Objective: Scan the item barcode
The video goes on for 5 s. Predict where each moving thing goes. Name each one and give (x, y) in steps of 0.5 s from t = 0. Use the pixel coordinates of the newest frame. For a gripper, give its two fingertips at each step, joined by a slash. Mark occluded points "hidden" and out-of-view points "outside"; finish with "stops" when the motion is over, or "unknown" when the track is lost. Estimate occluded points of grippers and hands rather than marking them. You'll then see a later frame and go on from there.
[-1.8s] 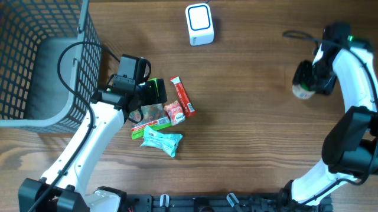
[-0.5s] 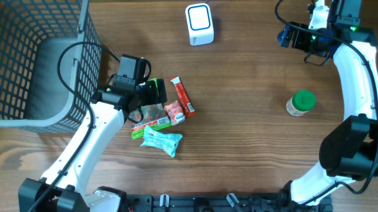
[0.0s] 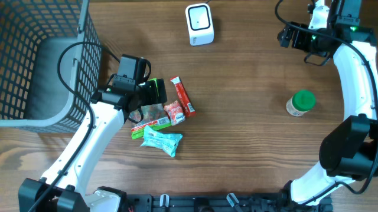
long red stick sachet: (183, 96) (183, 96) (183, 96) (183, 96) (183, 96) (183, 96) (183, 96) (188, 94) (192, 92) (195, 91) (197, 91)
right gripper: (280, 44)/(283, 29) (281, 40)/(285, 25) (243, 66)/(247, 54) (185, 101)/(184, 85) (191, 102)/(190, 85) (202, 98)/(201, 82) (198, 98)/(197, 83) (200, 94)/(199, 79) (201, 91)/(200, 75) (195, 92)/(192, 77) (189, 98)/(183, 86)

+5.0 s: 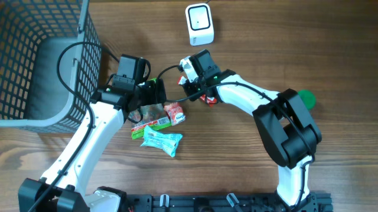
long red stick sachet: (197, 91) (213, 98) (220, 105) (226, 121) (230, 130) (227, 124) (221, 112) (219, 112) (213, 111) stops
right gripper: (189, 98)/(183, 86) (202, 89)/(199, 74) (201, 94)/(201, 76) (212, 107)/(222, 99) (226, 118)/(240, 122) (224, 118)/(234, 124) (219, 110)/(226, 113) (216, 118)/(222, 122) (217, 122)/(217, 120) stops

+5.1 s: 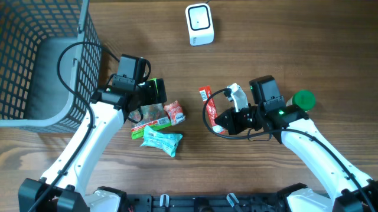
long red stick sachet: (212, 111) hidden hidden (203, 7) hidden hidden (279, 94) (282, 94) (286, 95) stops
right gripper: (217, 123)/(216, 119) outside outside (200, 10)/(207, 8) outside outside (274, 93)/(283, 95) (236, 100)/(242, 96) (199, 107)/(200, 98) (176, 112)/(175, 101) (177, 116)/(175, 109)

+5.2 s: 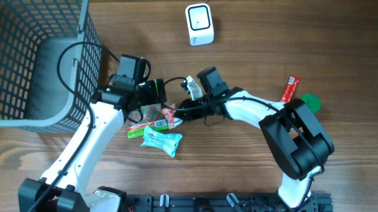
small red and white packet: (172, 116) (173, 116) (177, 114) (182, 111) (218, 100) (225, 87) (247, 48) hidden hidden hidden hidden
left gripper: (163, 80)/(165, 101) (154, 75)/(156, 96) (119, 55)/(123, 78) (106, 49)/(109, 74) (131, 51)/(132, 74) (136, 54)/(140, 75) stops
right gripper: (177, 118)/(175, 112) (179, 117)/(177, 111) (182, 114)/(181, 109) (188, 111)/(186, 106) (225, 102)/(224, 97) (232, 89)/(231, 84) (253, 53)/(252, 47) outside outside outside outside

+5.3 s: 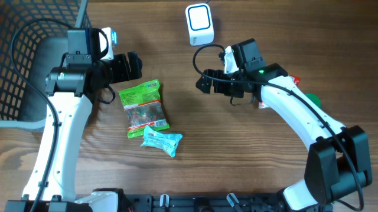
teal packet: (162, 141) (162, 141) (162, 141) (162, 141) (161, 141) (159, 141) (172, 129) (194, 110) (197, 110) (199, 110) (202, 112)
left gripper: (136, 54)/(140, 75) (136, 54)/(140, 75) (136, 54)/(140, 75) (136, 54)/(140, 75) (136, 54)/(140, 75) (136, 54)/(140, 75) (137, 53)/(140, 75) (161, 70)/(162, 91) (194, 96)/(193, 116) (187, 91)/(188, 111) (192, 87)/(191, 107)
right gripper: (200, 90)/(200, 78) (199, 89)/(199, 77) (190, 108)/(195, 94) (168, 148)/(171, 135) (171, 140)/(173, 128) (173, 135)/(175, 124) (184, 128)/(188, 118) (206, 110)/(208, 103) (207, 110)/(210, 103) (206, 110)/(209, 103) (207, 106)/(208, 100)

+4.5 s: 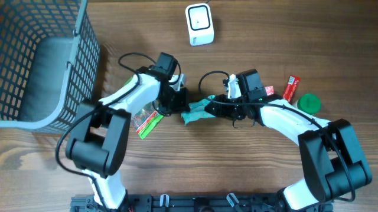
teal packet: (199, 110) (202, 112) (200, 112) (198, 117) (200, 119) (203, 120) (203, 120) (203, 125) stops
left gripper: (187, 91)/(188, 111) (192, 87)/(191, 107) (194, 85)/(194, 104) (196, 88)/(195, 108) (180, 77)/(183, 98) (193, 90)/(196, 110) (198, 97)/(200, 115) (187, 100)/(191, 121) (194, 108)/(196, 130) (195, 109)/(197, 130) (198, 110)/(198, 128)
right gripper: (206, 110)/(209, 103) (207, 106)/(208, 100) (201, 108)/(204, 102) (198, 121)/(201, 113) (208, 124)/(212, 110) (207, 115)/(211, 106) (204, 113)/(207, 105) (209, 121)/(212, 111) (211, 134)/(215, 122) (204, 135)/(208, 124) (205, 138)/(209, 124)

